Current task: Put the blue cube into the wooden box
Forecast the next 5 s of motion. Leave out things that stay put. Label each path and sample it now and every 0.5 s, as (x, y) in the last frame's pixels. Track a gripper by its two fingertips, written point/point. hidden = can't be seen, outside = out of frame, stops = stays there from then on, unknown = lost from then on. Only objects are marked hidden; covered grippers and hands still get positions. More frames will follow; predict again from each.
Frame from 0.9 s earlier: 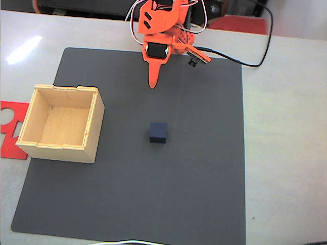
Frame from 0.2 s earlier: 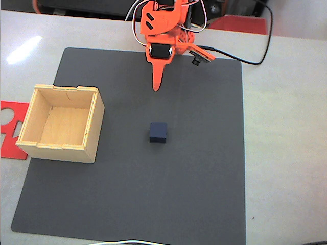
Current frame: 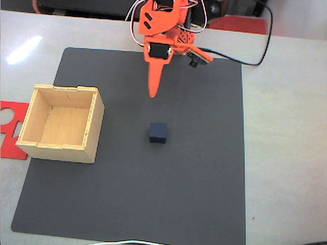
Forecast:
dark blue cube: (158, 133) (158, 133) (158, 133) (158, 133) (140, 129) (108, 114) (66, 92) (42, 85) (37, 104) (42, 120) (43, 129)
wooden box: (62, 124) (62, 124) (62, 124) (62, 124) (62, 124) (62, 124) (62, 124) (62, 124) (59, 122) (55, 120) (54, 121)
red lid with shape cutouts: (13, 130) (13, 130) (13, 130) (13, 130) (13, 130) (13, 130) (13, 130) (13, 130) (11, 131) (8, 132) (6, 132)
gripper: (151, 94)/(152, 97) (143, 110)/(146, 122) (156, 123)/(152, 147) (158, 124)/(154, 145) (160, 128)/(159, 136) (73, 89)/(64, 94) (58, 85)/(49, 90) (44, 84)/(35, 89) (39, 105)/(31, 110) (41, 120)/(33, 125) (56, 127)/(40, 143)

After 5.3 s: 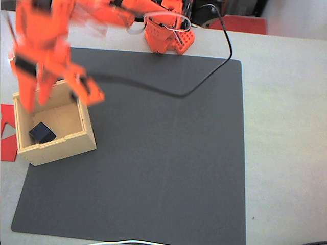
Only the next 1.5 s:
gripper: (38, 106)/(32, 109) outside outside (148, 52)/(148, 52)

